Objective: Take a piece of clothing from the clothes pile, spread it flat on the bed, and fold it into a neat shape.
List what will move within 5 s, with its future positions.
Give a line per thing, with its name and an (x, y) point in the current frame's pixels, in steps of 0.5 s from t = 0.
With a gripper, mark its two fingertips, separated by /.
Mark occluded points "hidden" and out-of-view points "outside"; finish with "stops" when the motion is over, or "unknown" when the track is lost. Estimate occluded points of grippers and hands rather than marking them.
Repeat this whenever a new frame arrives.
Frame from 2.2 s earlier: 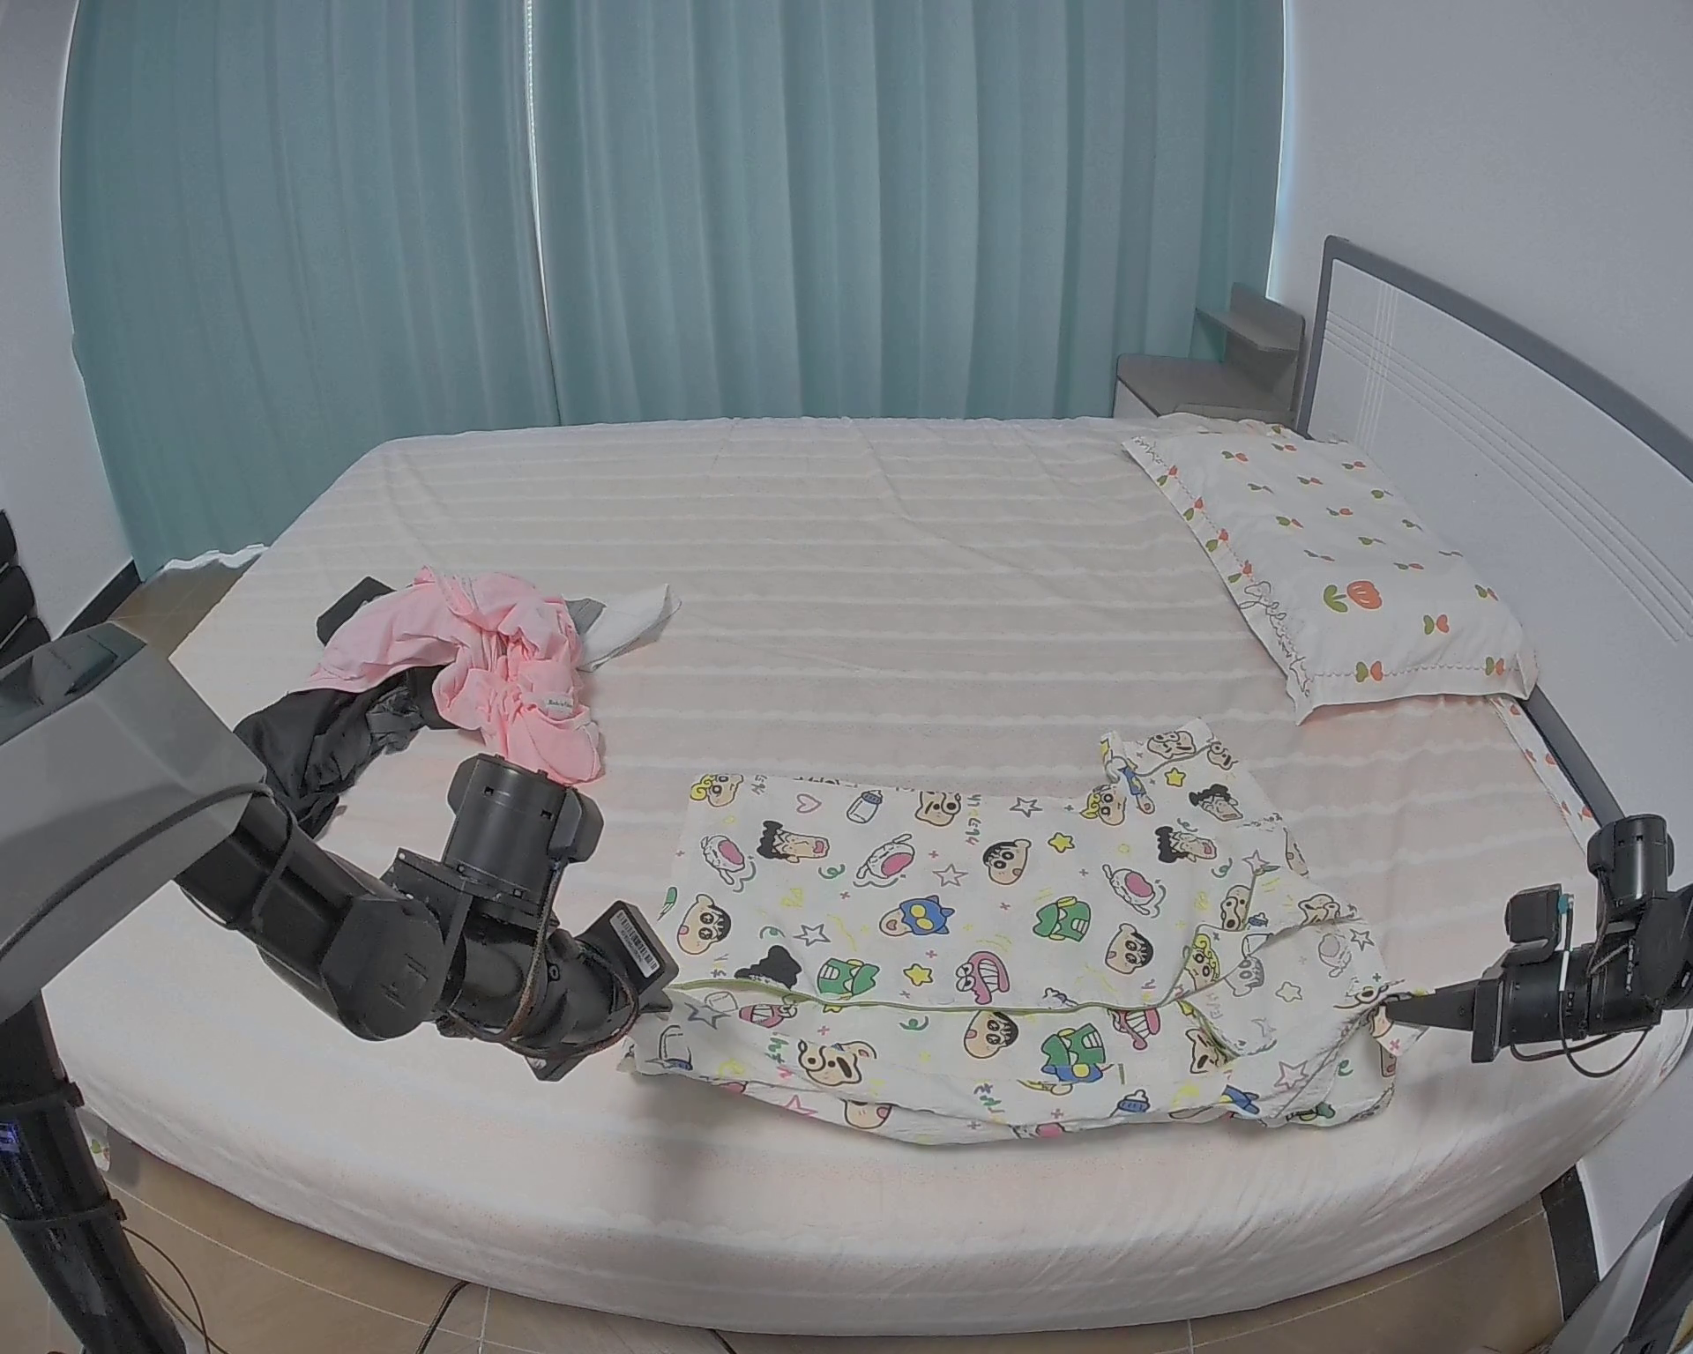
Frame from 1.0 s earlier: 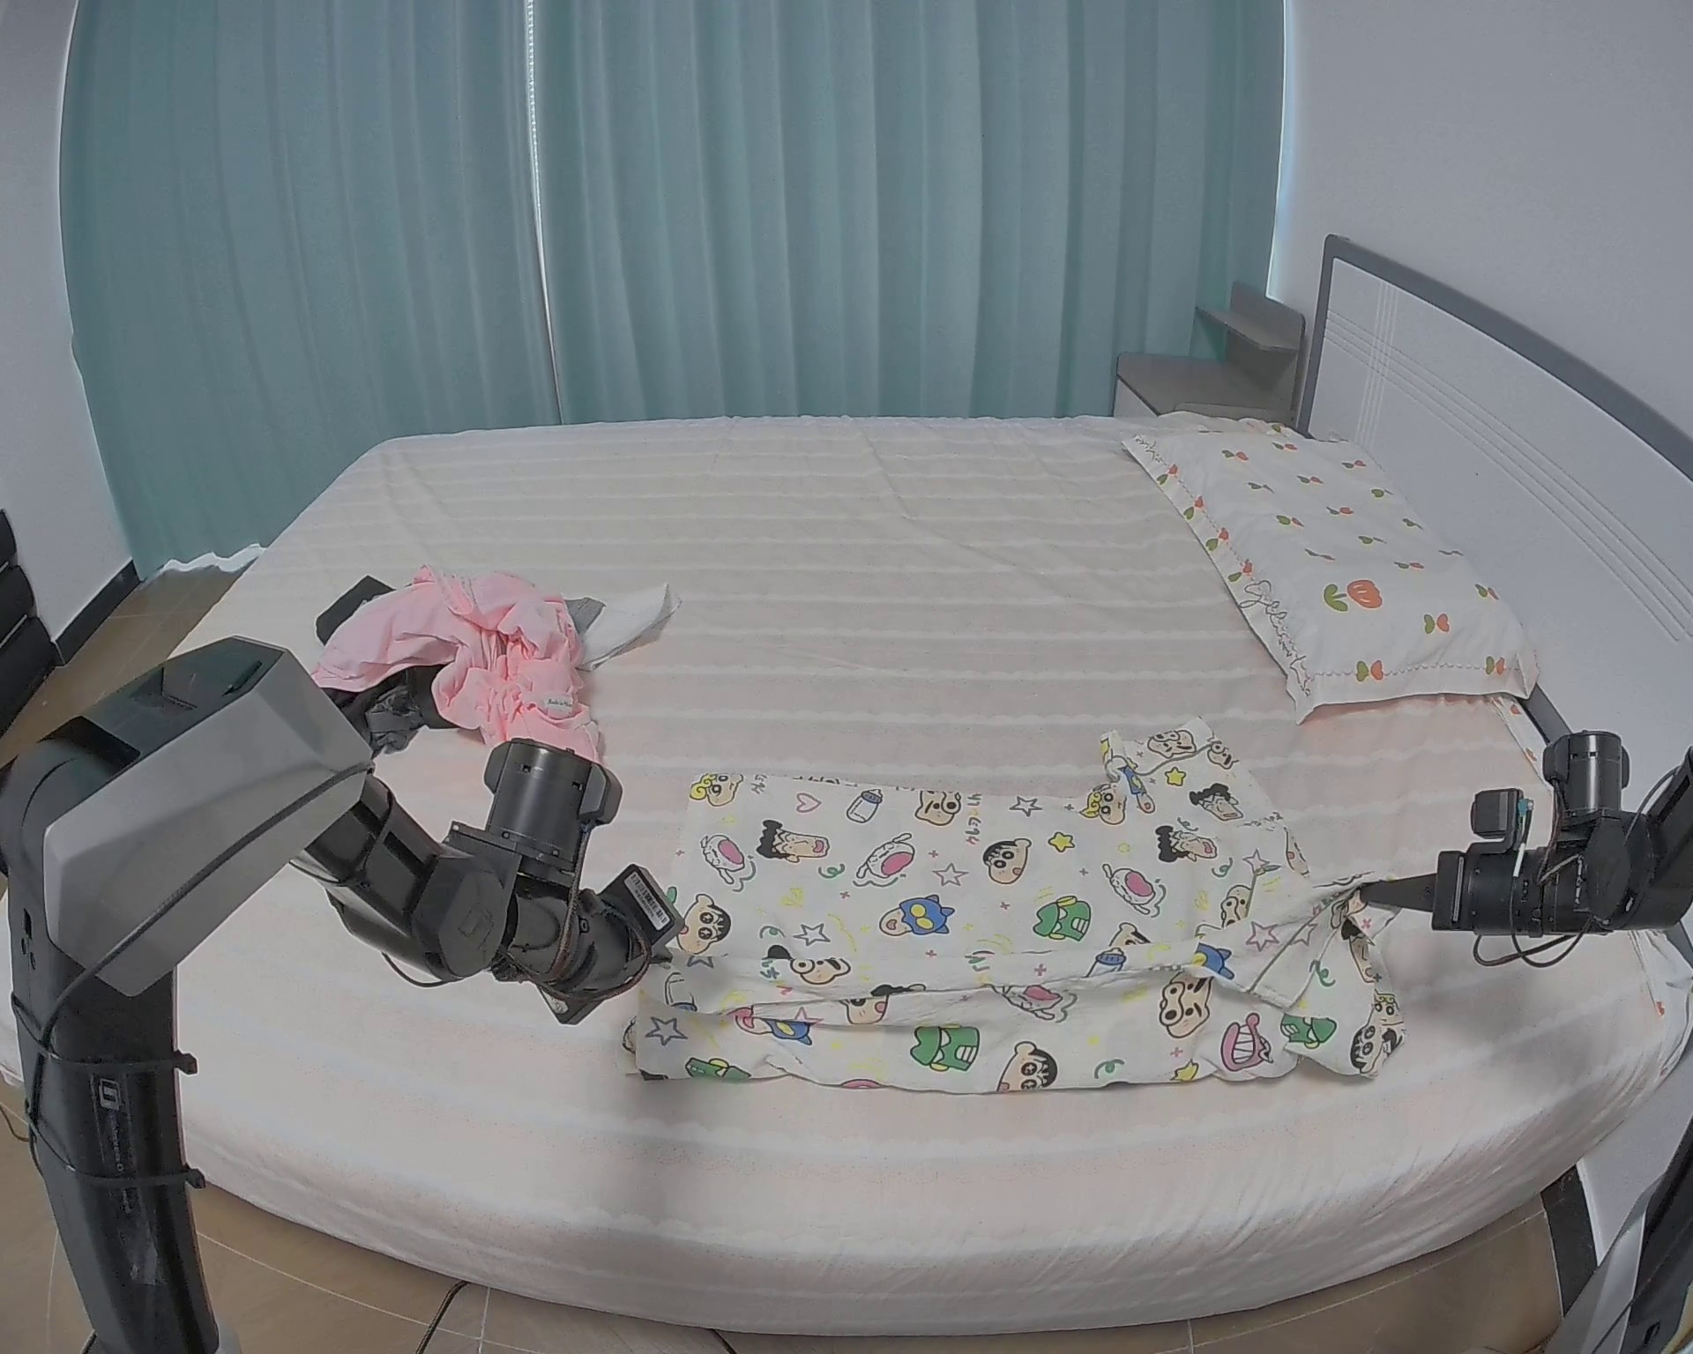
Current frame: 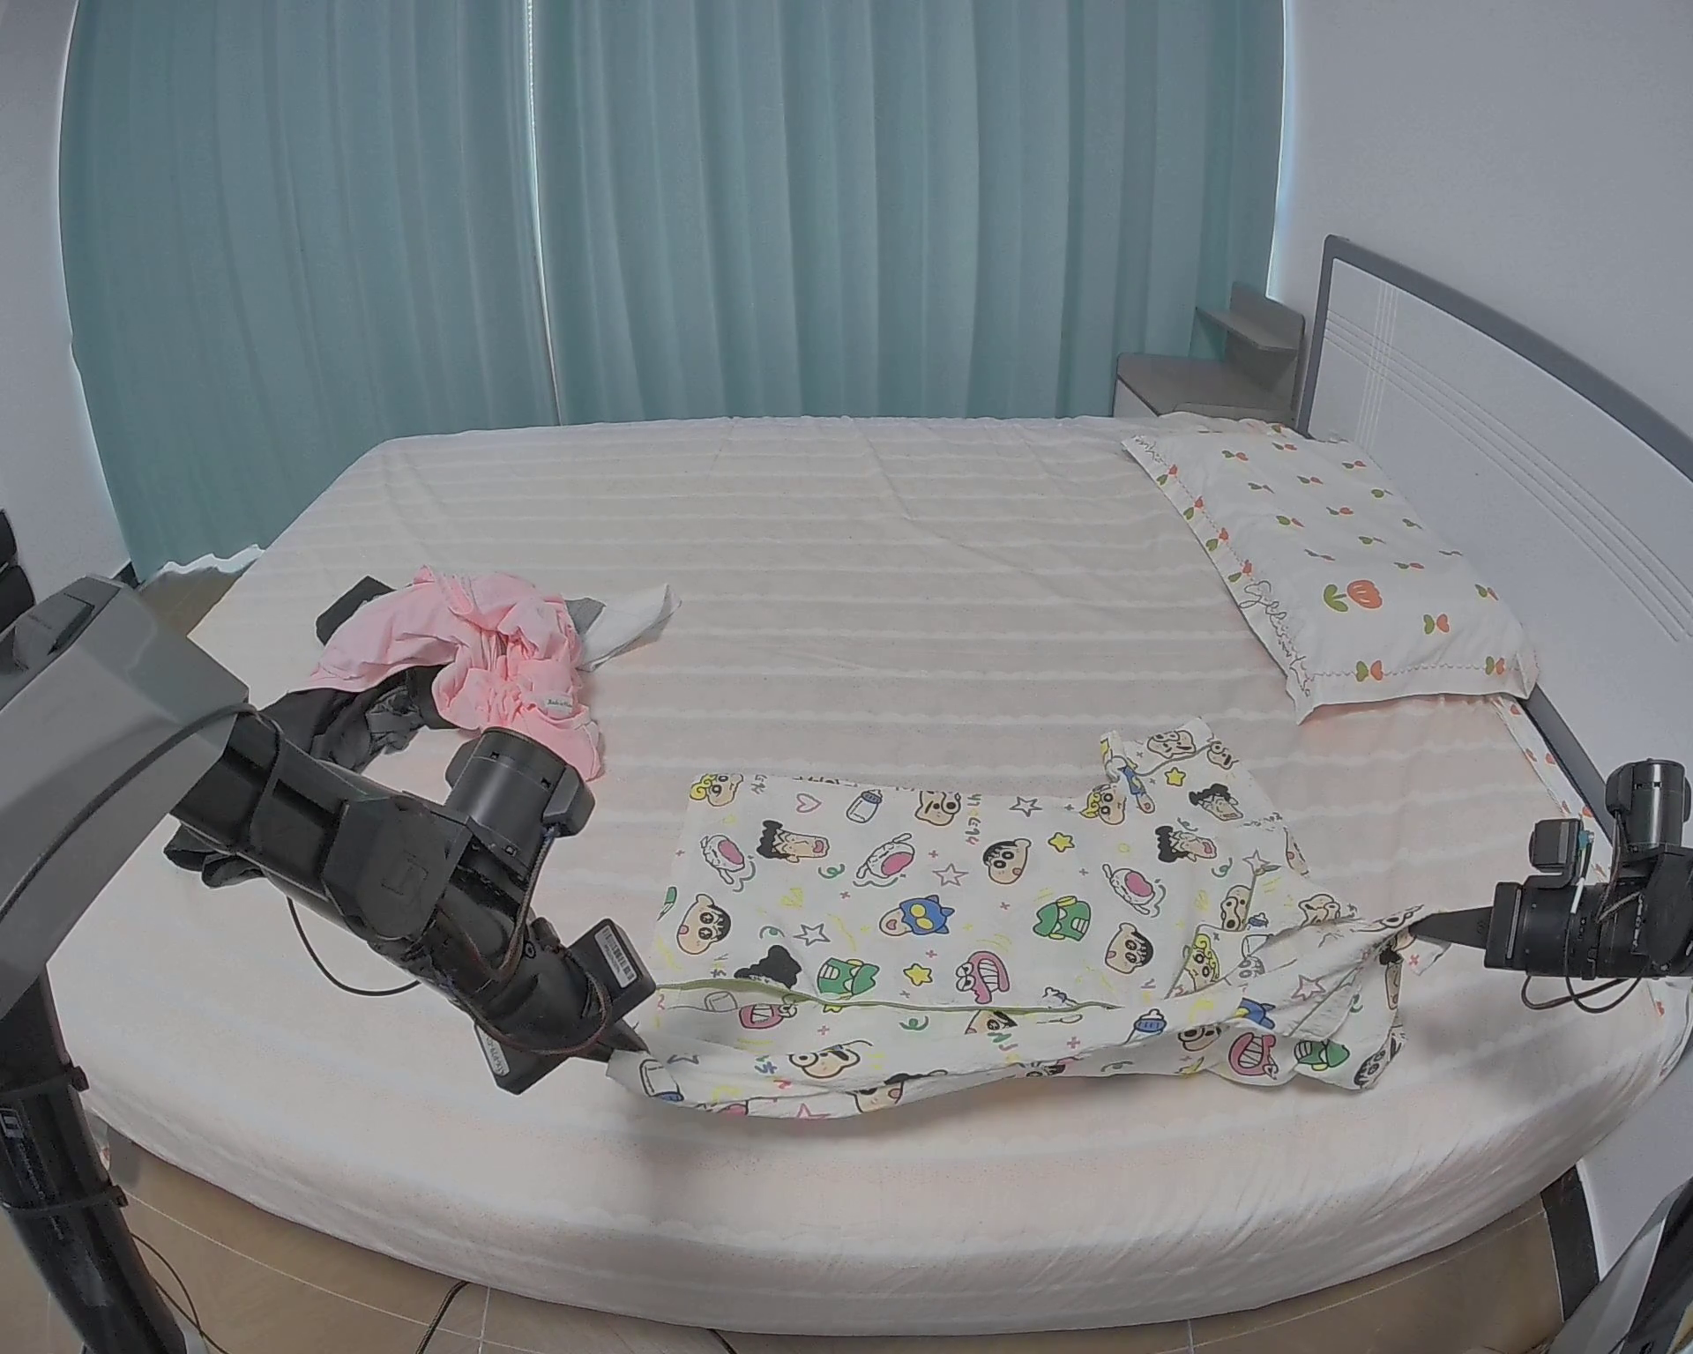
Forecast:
robot's left gripper: (631, 1070)/(636, 1067) (609, 1131)/(614, 1129) (644, 1077)/(649, 1074) (648, 1025)/(653, 1022) (660, 984)/(665, 981) (644, 971)/(698, 932) (609, 960)/(696, 871) (599, 957)/(659, 839) (609, 983)/(649, 859) (610, 996)/(651, 874) (612, 1001)/(654, 879)
robot's right gripper: (1414, 933)/(1416, 933) (1416, 973)/(1418, 973) (1404, 910)/(1406, 911) (1370, 895)/(1373, 896) (1349, 887)/(1352, 888) (1326, 882)/(1347, 889) (1327, 868)/(1382, 917) (1288, 840)/(1341, 919) (1254, 916)/(1313, 991) (1247, 904)/(1307, 977) (1284, 936)/(1289, 942)

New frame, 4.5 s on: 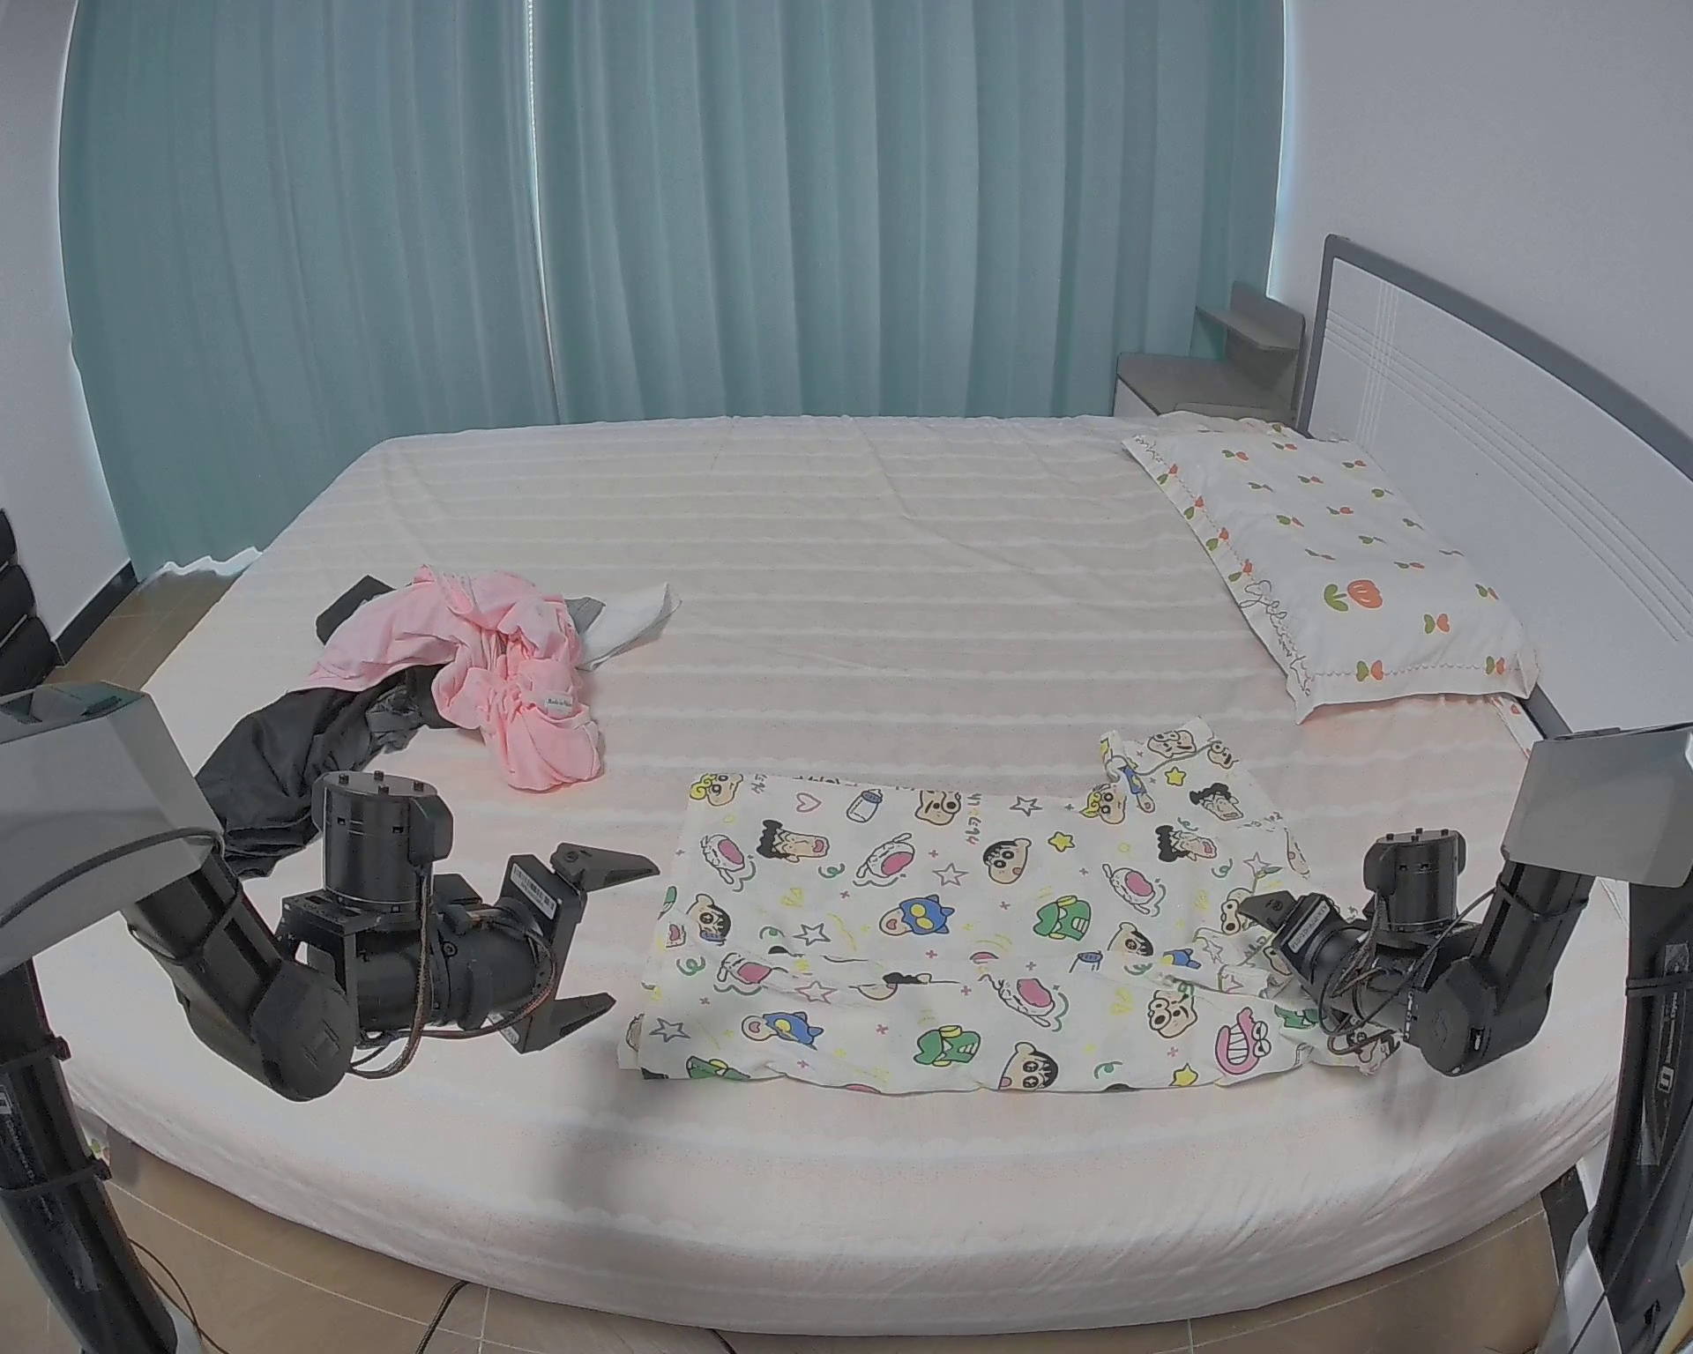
robot's left gripper: (610, 996)/(651, 874) (612, 1001)/(654, 879) (613, 1002)/(655, 880) (615, 1004)/(659, 884) (616, 1004)/(660, 883) (616, 1004)/(660, 884) (616, 1004)/(660, 884) (616, 1005)/(660, 885) (615, 1006)/(662, 888) (618, 1014)/(669, 899) (619, 1018)/(670, 903)
robot's right gripper: (1247, 904)/(1307, 977) (1284, 936)/(1289, 942) (1293, 939)/(1296, 943) (1307, 910)/(1310, 914) (1304, 896)/(1308, 900) (1312, 896)/(1316, 899) (1321, 915)/(1326, 918) (1326, 968)/(1332, 971) (1304, 917)/(1363, 964) (1315, 979)/(1383, 1021) (1304, 1013)/(1372, 1055)

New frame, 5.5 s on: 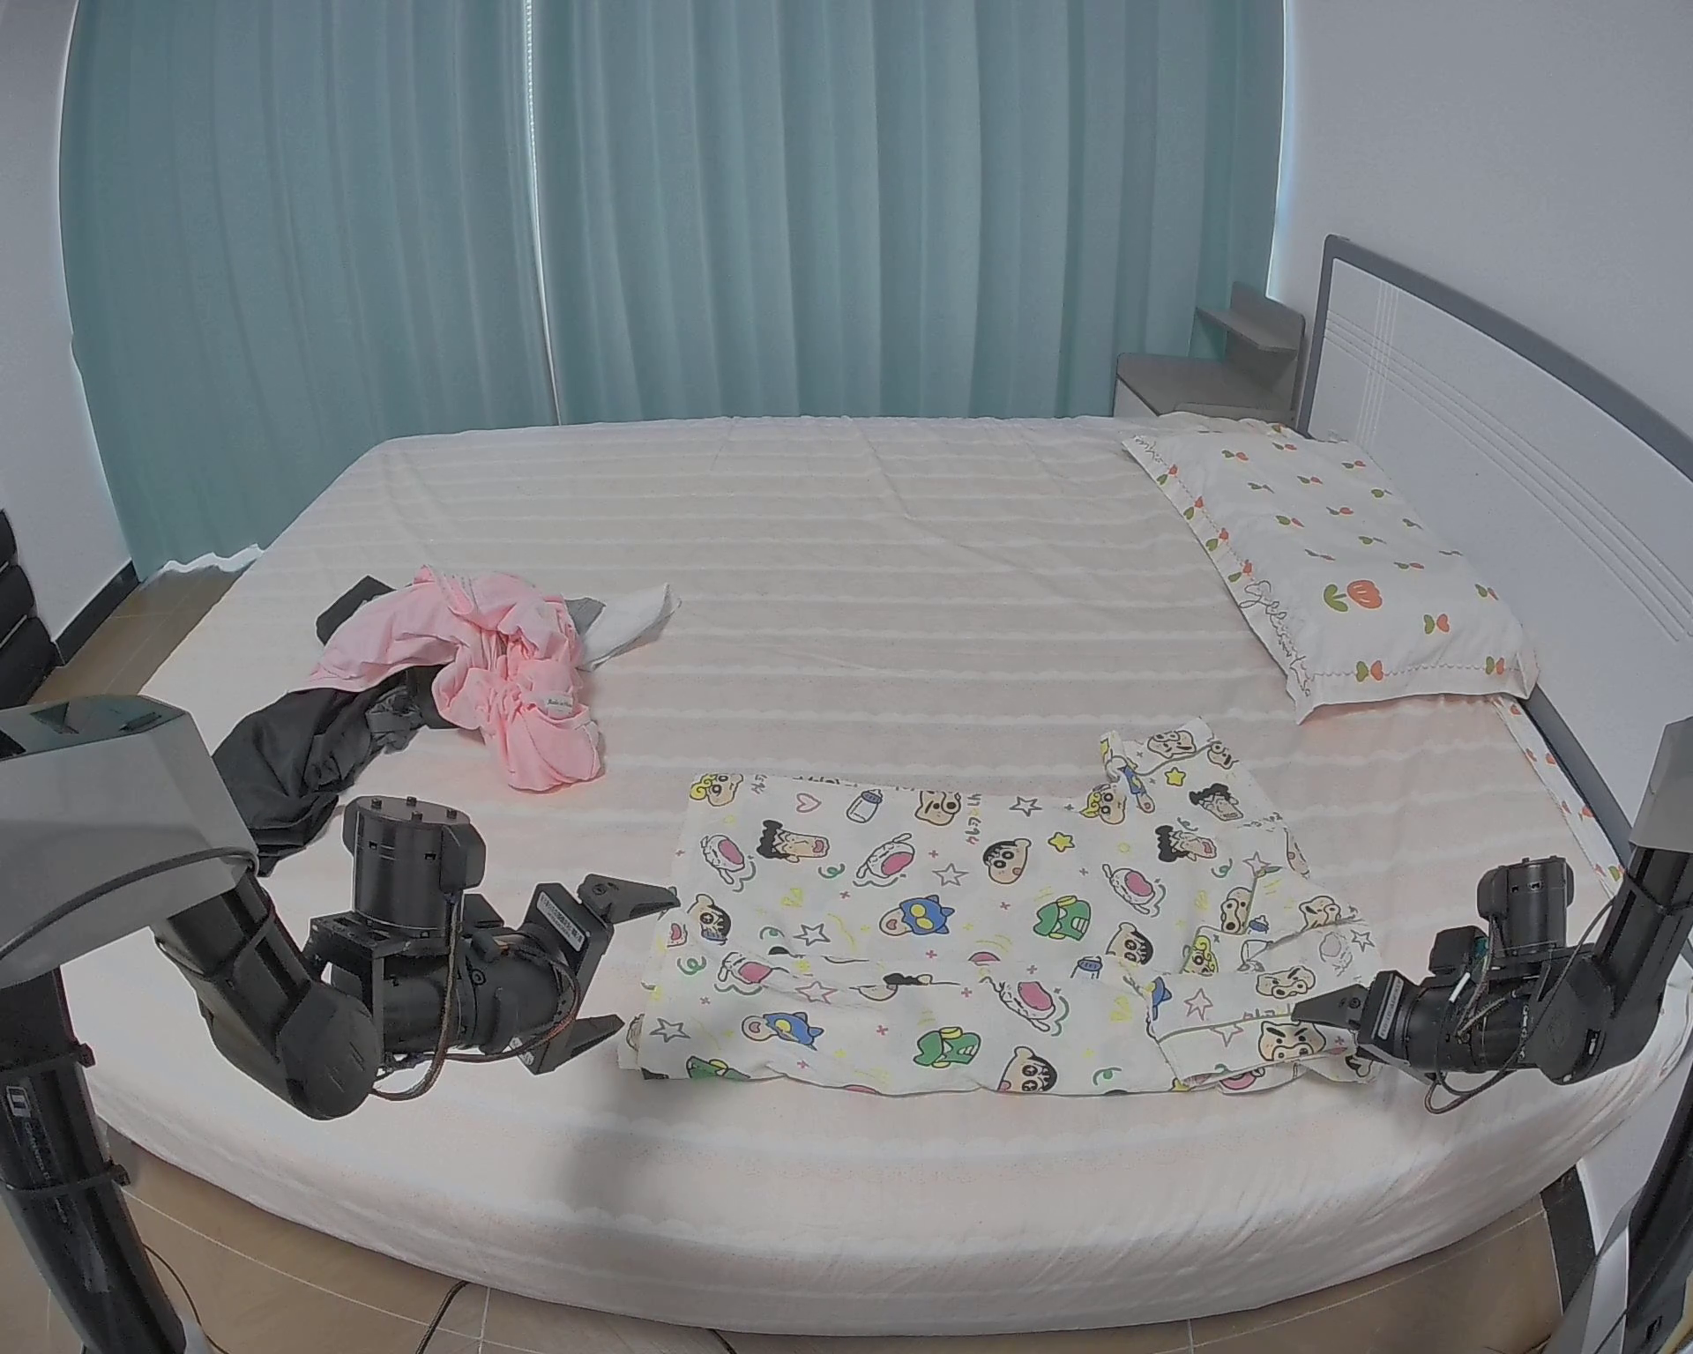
white cartoon-print shirt: (1024, 931) (1024, 931) (1024, 931) (1024, 933) (1024, 934) (1026, 959) (1007, 980) (984, 999) (960, 1017) (987, 1019) (1031, 1016)
robot's left gripper: (619, 1018)/(671, 905) (619, 1018)/(671, 905) (620, 1019)/(672, 905) (620, 1019)/(672, 905) (623, 1021)/(681, 912) (623, 1020)/(680, 910) (625, 1016)/(680, 908) (624, 1020)/(681, 913) (610, 985)/(681, 884) (590, 967)/(660, 865) (560, 996)/(645, 927)
robot's right gripper: (1302, 1014)/(1352, 1044) (1324, 1039)/(1327, 1041) (1322, 1021)/(1325, 1023) (1311, 1036)/(1338, 1053) (1299, 1009)/(1367, 1060) (1299, 1001)/(1367, 1053) (1300, 990)/(1367, 1043) (1300, 987)/(1368, 1039) (1288, 1003)/(1358, 1053) stops

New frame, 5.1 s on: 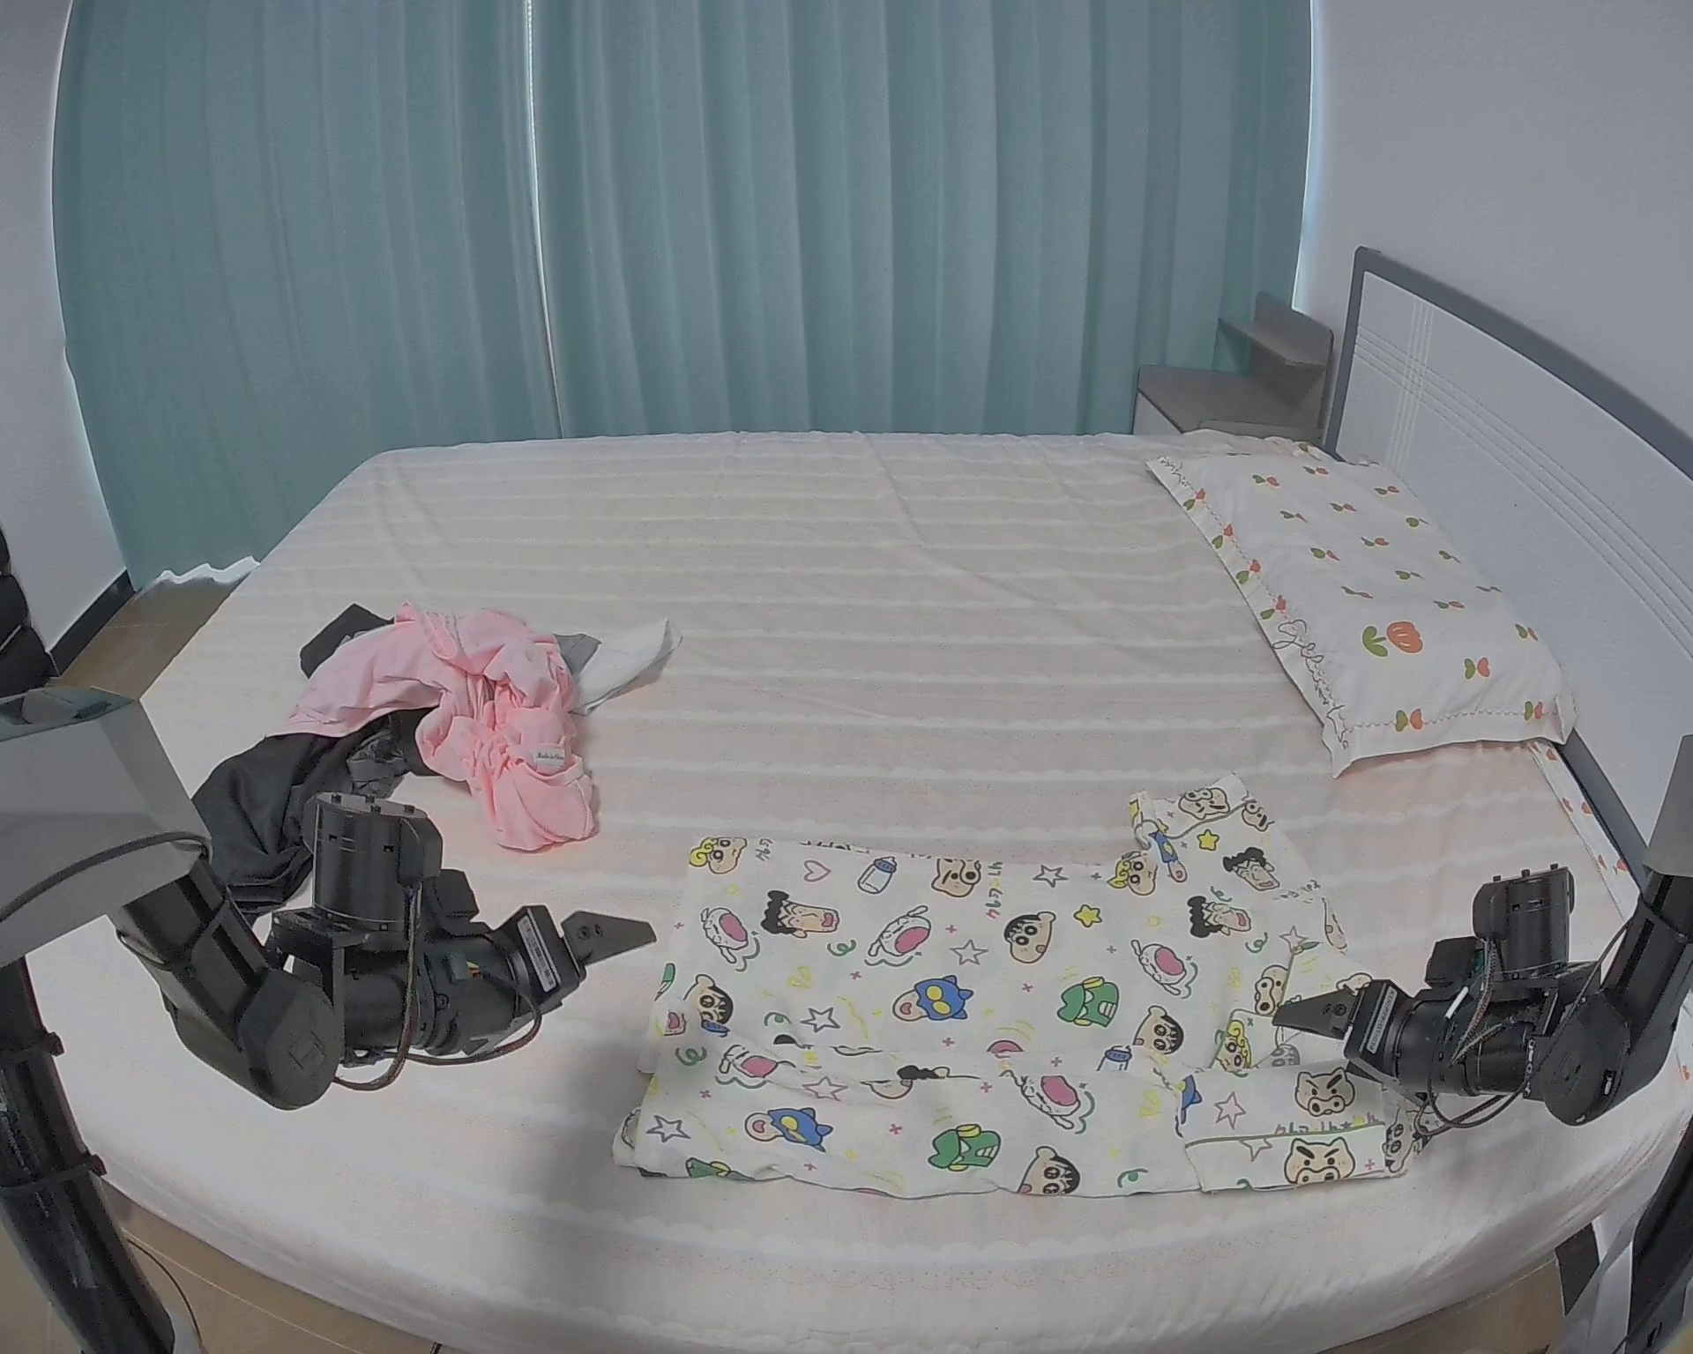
robot's left gripper: (561, 1009)/(654, 957) (626, 1070)/(720, 1081) (657, 1083)/(756, 1101) (687, 1093)/(692, 1094) (659, 1113)/(664, 1114) (644, 1120)/(663, 1123) (618, 1052)/(724, 1030) (651, 1051)/(757, 1036) (662, 1046)/(764, 1031) (674, 1054)/(772, 1039) (717, 1050)/(736, 1047)
robot's right gripper: (1280, 1016)/(1351, 1064) (1278, 1022)/(1349, 1069) (1272, 1028)/(1345, 1073) (1272, 1029)/(1345, 1075) (1272, 1030)/(1344, 1075) (1271, 1030)/(1344, 1075) (1271, 1032)/(1343, 1077) (1282, 1012)/(1354, 1056) (1309, 1034)/(1386, 1038) (1317, 1070)/(1376, 1062) (1330, 1086)/(1332, 1085)

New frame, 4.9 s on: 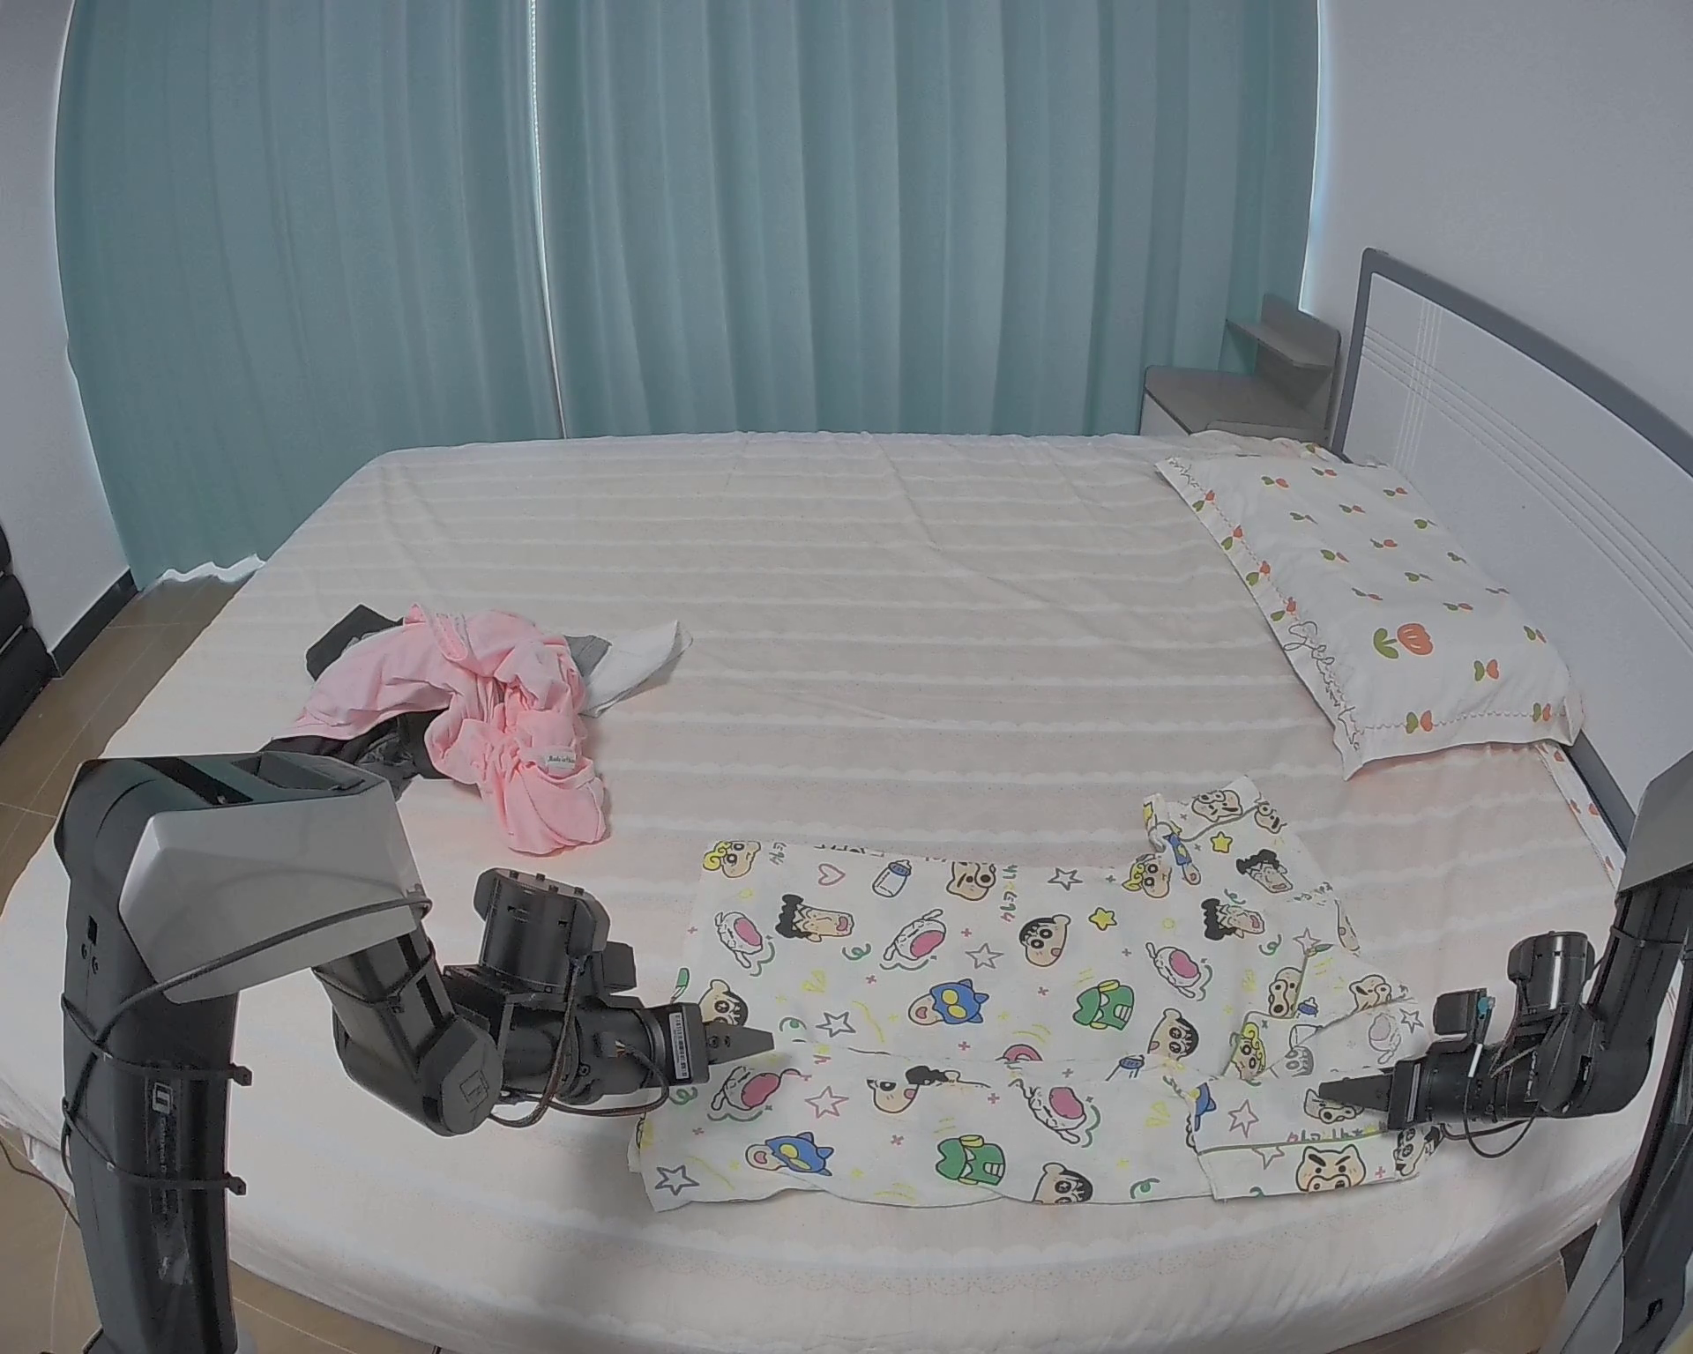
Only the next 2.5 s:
robot's left gripper: (696, 1052)/(756, 1043) (726, 1058)/(730, 1058) (706, 1053)/(711, 1052) (689, 1075)/(694, 1074) (695, 1025)/(700, 1024) (708, 1030)/(714, 1029)
robot's right gripper: (1327, 1087)/(1338, 1083) (1341, 1070)/(1343, 1069) (1352, 1044)/(1354, 1043) (1366, 976)/(1368, 976) (1345, 995)/(1347, 994) (1334, 1008)/(1341, 1007)

